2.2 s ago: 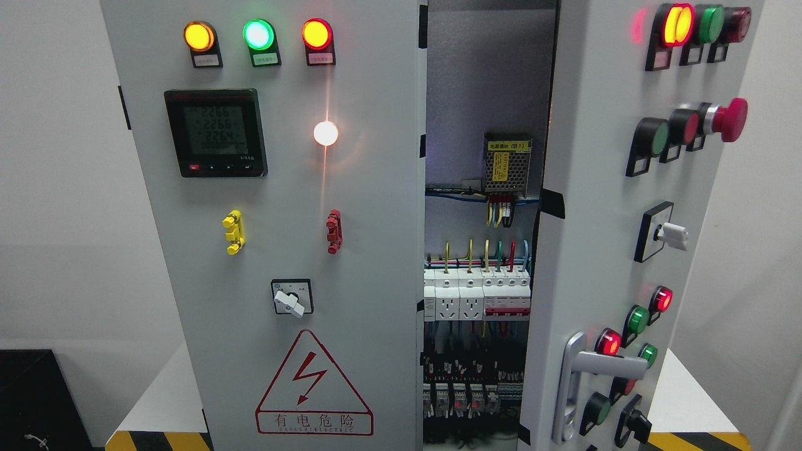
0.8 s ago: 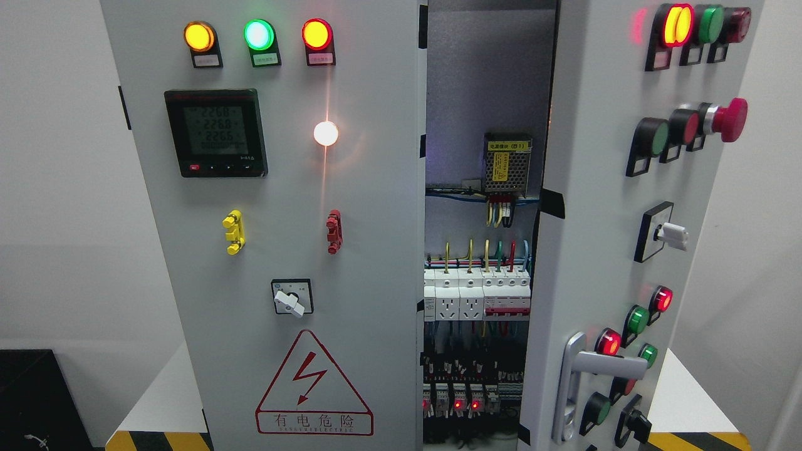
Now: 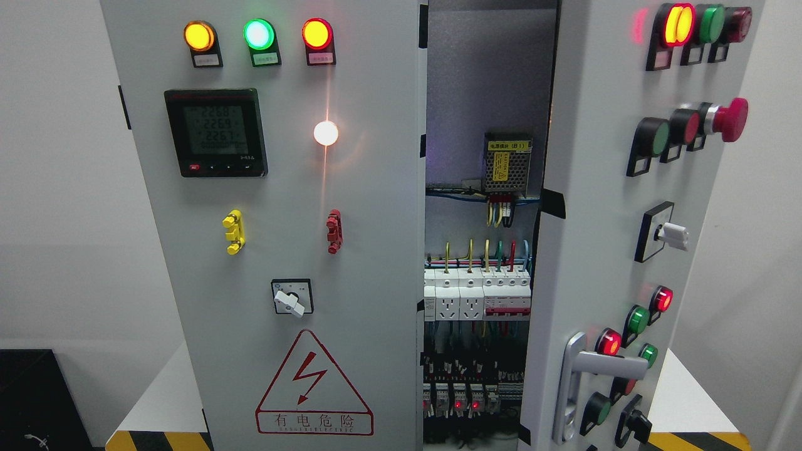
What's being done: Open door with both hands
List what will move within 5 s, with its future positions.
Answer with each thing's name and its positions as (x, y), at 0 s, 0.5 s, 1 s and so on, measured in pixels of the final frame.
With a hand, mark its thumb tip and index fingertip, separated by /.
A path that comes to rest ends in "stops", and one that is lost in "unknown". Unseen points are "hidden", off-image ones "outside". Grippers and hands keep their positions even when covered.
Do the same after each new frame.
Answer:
left robot hand: outside outside outside outside outside (303, 348)/(392, 318) (310, 268)/(408, 249) (344, 200)/(448, 198) (398, 170)/(508, 187) (437, 169)/(542, 194) (472, 174)/(569, 206)

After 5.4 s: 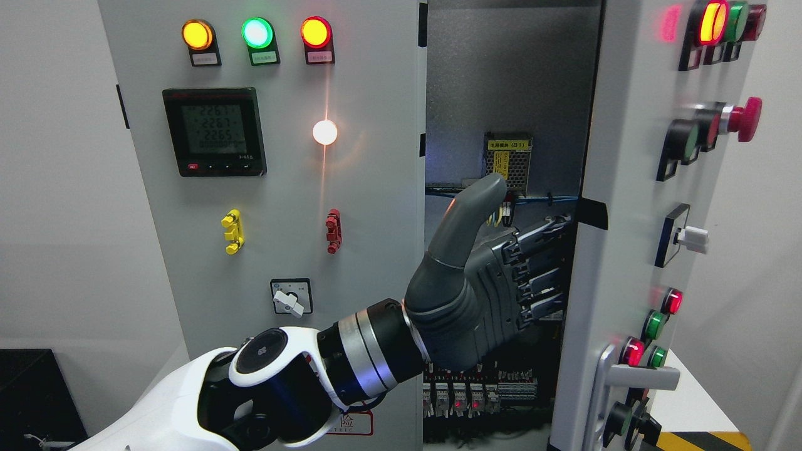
grey cabinet door with handle and buttons: (650, 228) (672, 231) (704, 235) (737, 238) (748, 241) (755, 243) (760, 244) stops
left robot hand: (500, 179)/(591, 215) (544, 193)/(636, 229) (622, 208)/(718, 249) (699, 223)/(799, 268) (765, 238)/(801, 290) (801, 252)/(801, 312) (801, 267)/(801, 329) (801, 255)/(801, 316) (801, 244)/(801, 303) (751, 242)/(788, 293) (620, 275)/(726, 308)

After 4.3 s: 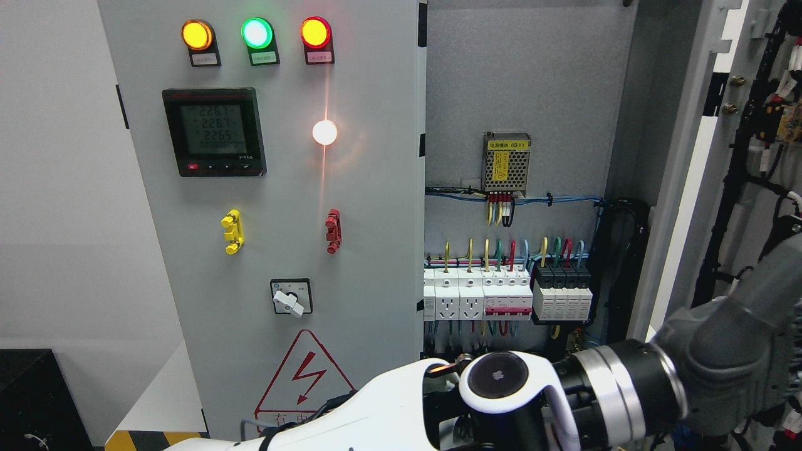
left robot hand: (801, 237)/(801, 294) (673, 251)/(766, 291) (535, 340)/(623, 365) outside outside outside outside outside outside outside outside

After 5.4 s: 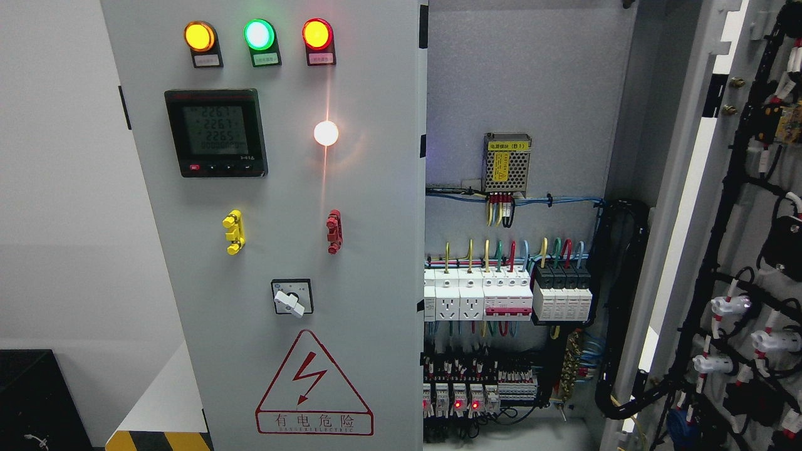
right robot hand: outside outside outside outside outside (566, 450)/(531, 435) (539, 446)/(505, 408) (502, 404)/(471, 357) (481, 351)/(454, 312) (474, 316)/(450, 285) (467, 281)/(447, 257)

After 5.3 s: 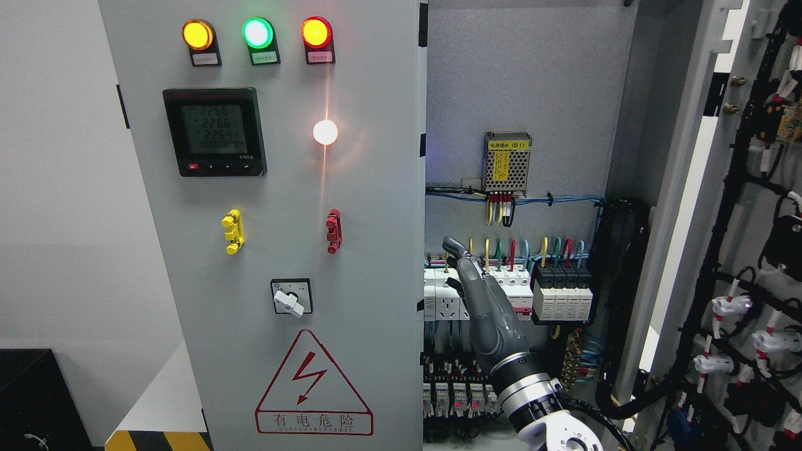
right robot hand: (462, 259)/(445, 241) (460, 256)/(444, 238) (462, 251)/(442, 235) (465, 246)/(439, 231) (466, 241)/(434, 227) (472, 235)/(436, 225) (471, 236)/(432, 226) (472, 239)/(431, 231) (473, 238)/(431, 230) (469, 232)/(427, 224) (463, 229)/(419, 221)

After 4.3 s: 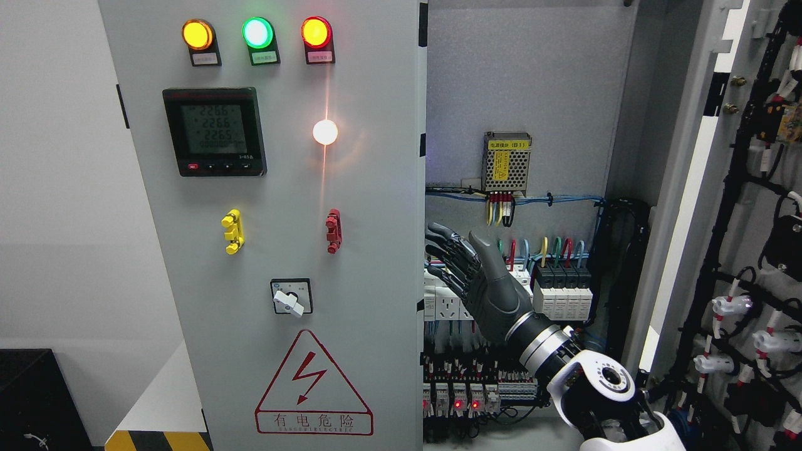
right robot hand: (471, 233)/(430, 225) (465, 231)/(421, 222) (461, 226)/(416, 219) (461, 220)/(414, 216) (459, 223)/(413, 220) (457, 225)/(411, 225) stops

